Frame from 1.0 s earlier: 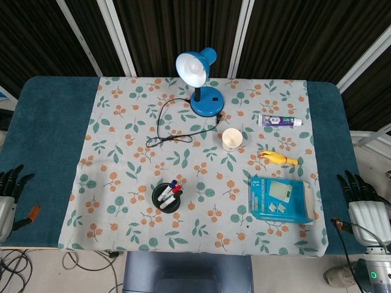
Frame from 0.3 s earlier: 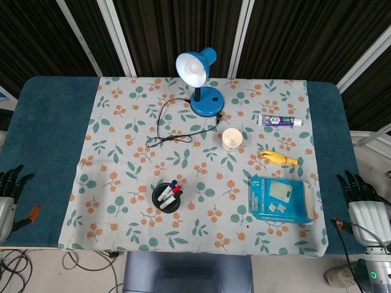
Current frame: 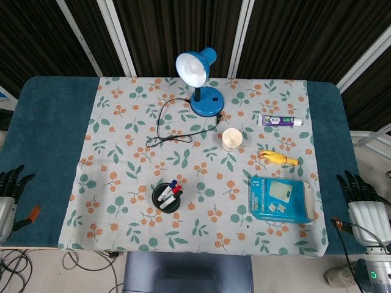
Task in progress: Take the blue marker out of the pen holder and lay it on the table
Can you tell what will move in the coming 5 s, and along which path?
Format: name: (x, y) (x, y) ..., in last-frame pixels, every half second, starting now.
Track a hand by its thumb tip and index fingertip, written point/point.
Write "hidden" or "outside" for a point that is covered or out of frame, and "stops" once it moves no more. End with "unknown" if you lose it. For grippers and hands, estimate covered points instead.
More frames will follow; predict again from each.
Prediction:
blue marker: (167, 190) (167, 190) (167, 190) (167, 190) (167, 190) (167, 190) (167, 191) (167, 192) (166, 187) (136, 165) (135, 163)
left hand: (38, 206)/(35, 175) (57, 197)/(59, 167) (116, 179)/(127, 155) (149, 184)/(158, 165) (162, 189)/(170, 172) (169, 192)/(175, 181) (170, 190)/(172, 183) (171, 190)/(173, 184) (166, 186)/(168, 179) (135, 167)/(137, 160) (134, 163)/(135, 157)

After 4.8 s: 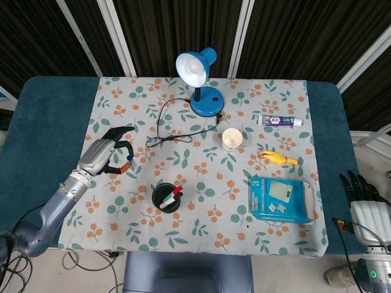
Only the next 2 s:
blue marker: (133, 162) (139, 164) (162, 165) stops
left hand: (130, 163)/(131, 156) (139, 164)/(141, 157) (150, 170)/(158, 143) (101, 175)/(108, 146) (49, 197)/(49, 165)

